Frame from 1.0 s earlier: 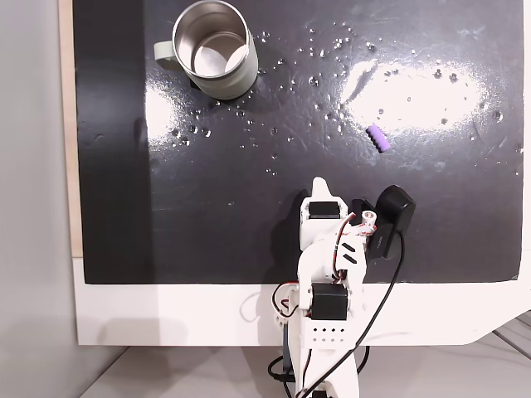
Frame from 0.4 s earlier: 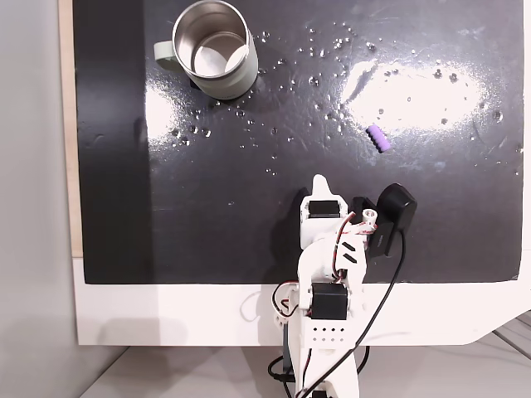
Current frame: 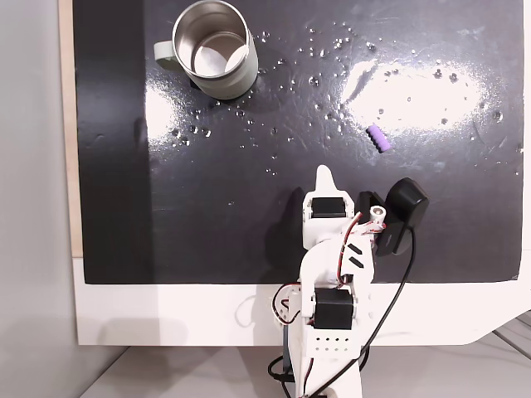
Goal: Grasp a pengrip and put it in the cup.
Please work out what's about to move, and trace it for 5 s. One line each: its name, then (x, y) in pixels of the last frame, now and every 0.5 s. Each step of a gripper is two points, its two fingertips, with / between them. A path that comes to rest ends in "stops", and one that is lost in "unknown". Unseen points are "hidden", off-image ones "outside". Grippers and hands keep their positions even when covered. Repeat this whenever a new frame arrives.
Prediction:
gripper: (328, 174)/(328, 174) (357, 151)/(357, 151) (373, 139)/(402, 110) (366, 152)/(392, 124) (369, 163)/(393, 138) (371, 157)/(378, 149) (364, 153)/(365, 152) (313, 111)/(314, 110) (267, 62)/(267, 61) (215, 46)/(215, 45) (212, 47)/(204, 15)

